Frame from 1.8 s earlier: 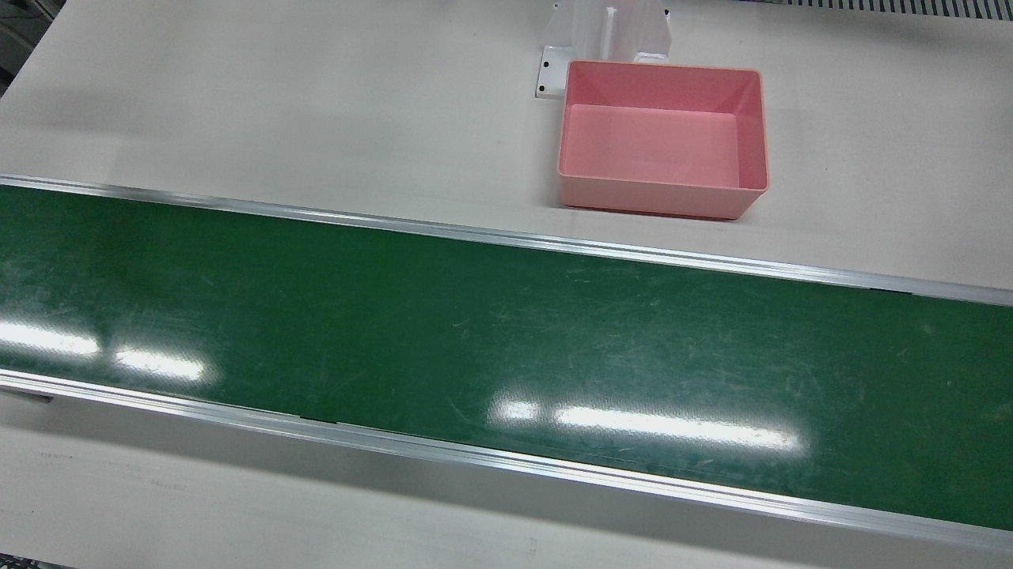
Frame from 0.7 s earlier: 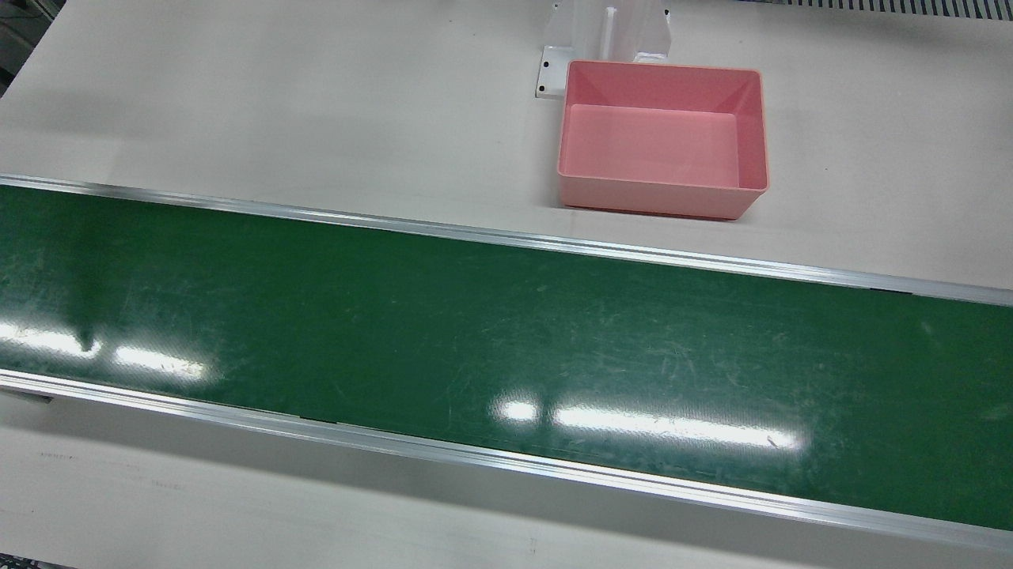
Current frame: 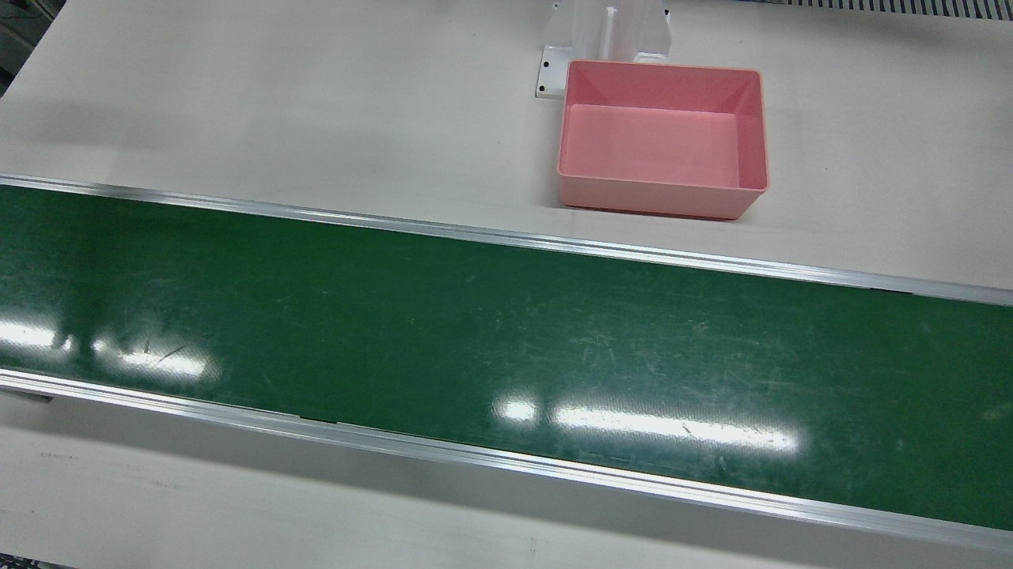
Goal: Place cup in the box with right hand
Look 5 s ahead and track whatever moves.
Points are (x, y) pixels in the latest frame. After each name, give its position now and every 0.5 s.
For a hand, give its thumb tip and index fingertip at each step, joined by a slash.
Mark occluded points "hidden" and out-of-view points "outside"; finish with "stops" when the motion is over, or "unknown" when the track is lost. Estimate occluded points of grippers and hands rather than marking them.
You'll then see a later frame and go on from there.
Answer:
blue plastic cup: hidden hidden (1010, 428) (978, 420) (927, 406) (877, 393) (817, 382) (751, 372) (685, 362) (620, 353) (557, 344)
five-fingered robot hand: outside (50, 126)/(7, 249) (210, 148)/(146, 289) (273, 176)/(206, 317) (283, 205)/(220, 338) (292, 235)/(234, 359) (289, 247)/(234, 365) (277, 246)/(223, 360) (264, 244)/(211, 355) (257, 244)/(203, 355) (255, 244)/(197, 361)

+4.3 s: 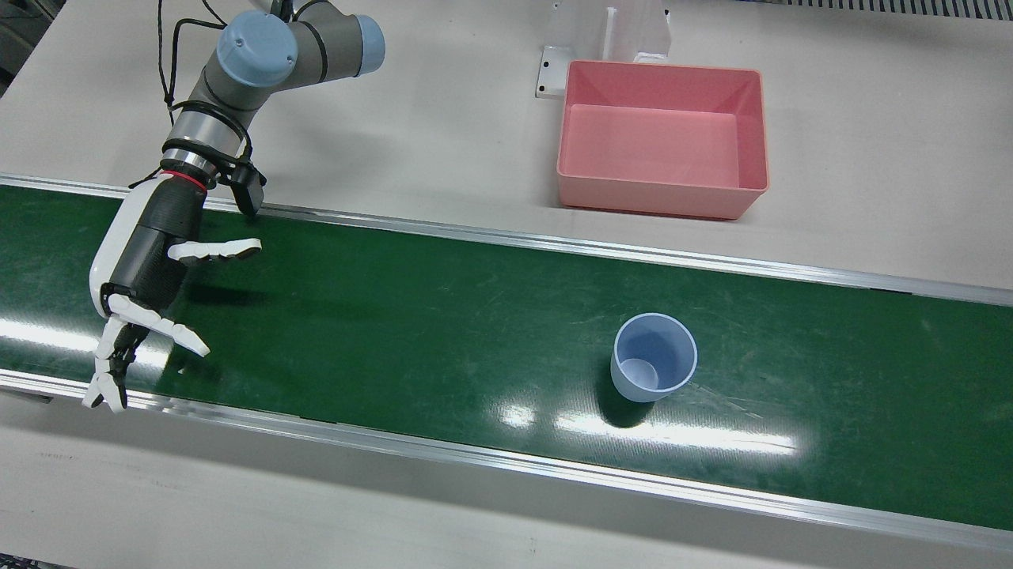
blue plastic cup: (652, 357) (588, 348) (524, 340) (460, 331) (398, 323) (344, 314) (290, 306) (236, 298) (231, 283) (212, 261) (208, 228)
five-fingered robot hand: (258, 243)/(206, 352) (256, 244)/(200, 358) (254, 244)/(194, 364) (252, 245)/(189, 369) (263, 245)/(192, 379) (274, 244)/(206, 375) (285, 244)/(221, 371) (297, 243)/(236, 367) (285, 240)/(234, 347) (272, 231)/(216, 326) (270, 211)/(213, 291)

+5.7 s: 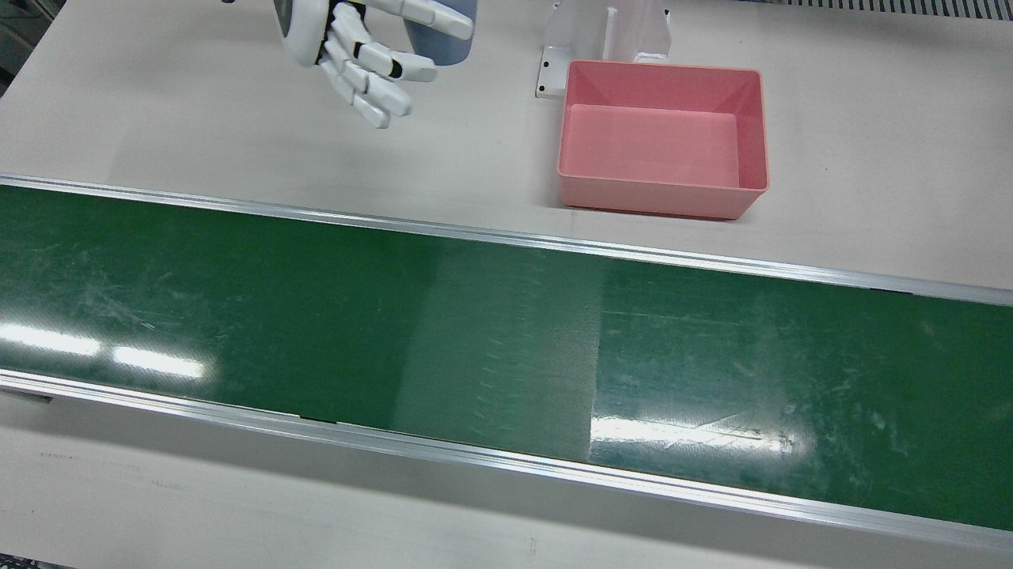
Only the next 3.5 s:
blue plastic cup: (440, 21) (538, 43) (606, 66) (617, 92) (629, 118) (624, 112) stops
five-fingered robot hand: (448, 0)/(470, 30) (543, 19)/(567, 68) (600, 27)/(625, 92) (587, 15)/(612, 88) (573, 3)/(599, 83) (478, 0)/(504, 86) outside outside

